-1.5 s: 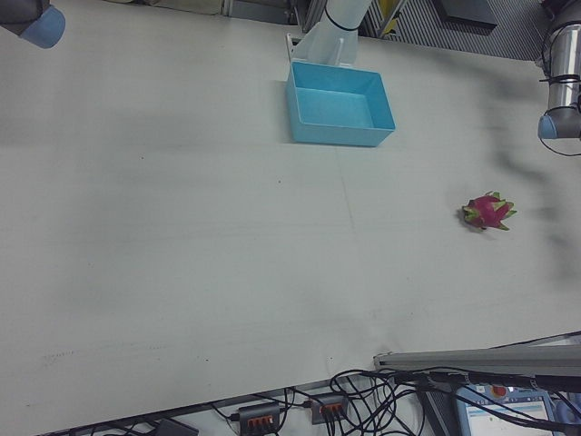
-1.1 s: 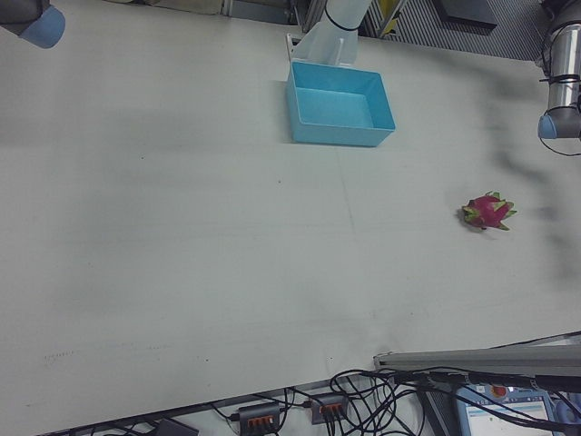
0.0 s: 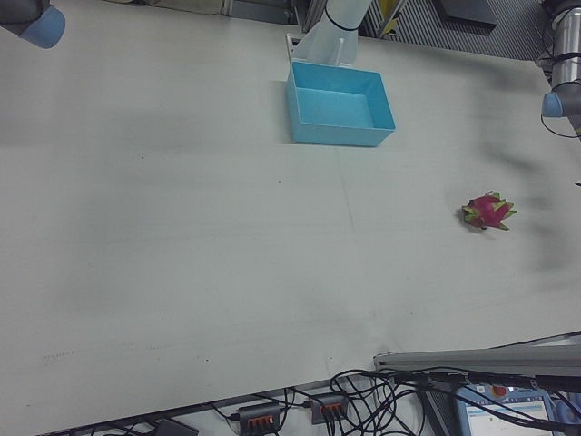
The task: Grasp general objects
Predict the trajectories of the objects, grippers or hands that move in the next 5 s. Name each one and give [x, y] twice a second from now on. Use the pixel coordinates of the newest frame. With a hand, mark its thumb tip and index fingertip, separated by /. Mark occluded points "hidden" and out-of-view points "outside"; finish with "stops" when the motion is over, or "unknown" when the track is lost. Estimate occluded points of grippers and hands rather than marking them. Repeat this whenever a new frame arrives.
white five-fingered robot hand: outside outside [568, 210]/[579, 219] [534, 209]/[565, 228] [527, 227]/[560, 240] [515, 230]/[548, 245] [498, 221]/[530, 245] [485, 215]/[515, 245] [478, 214]/[505, 246] [475, 210]/[495, 246] [477, 204]/[485, 244]

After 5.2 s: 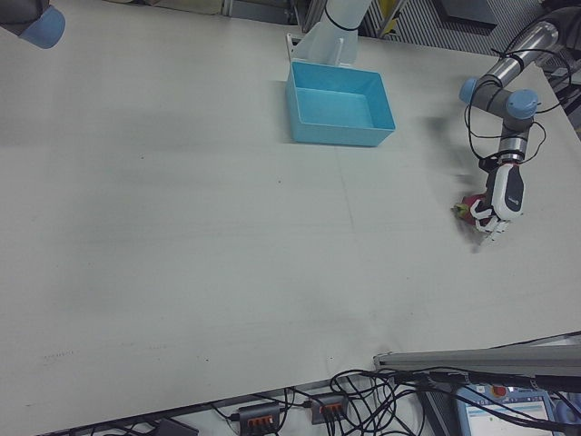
pink dragon fruit: [478, 209] [479, 208] [480, 206] [487, 194] [493, 175] [461, 140] [418, 103] [384, 72] [378, 67] [372, 63] [363, 67]
white five-fingered robot hand: [478, 202]/[482, 243] [478, 201]/[481, 235] [480, 198]/[481, 226] [489, 183]/[487, 215] [497, 158]/[486, 192] [462, 119]/[447, 150] [416, 78]/[398, 103] [378, 44]/[357, 65] [369, 38]/[344, 60] [359, 33]/[331, 54] [358, 35]/[328, 57]

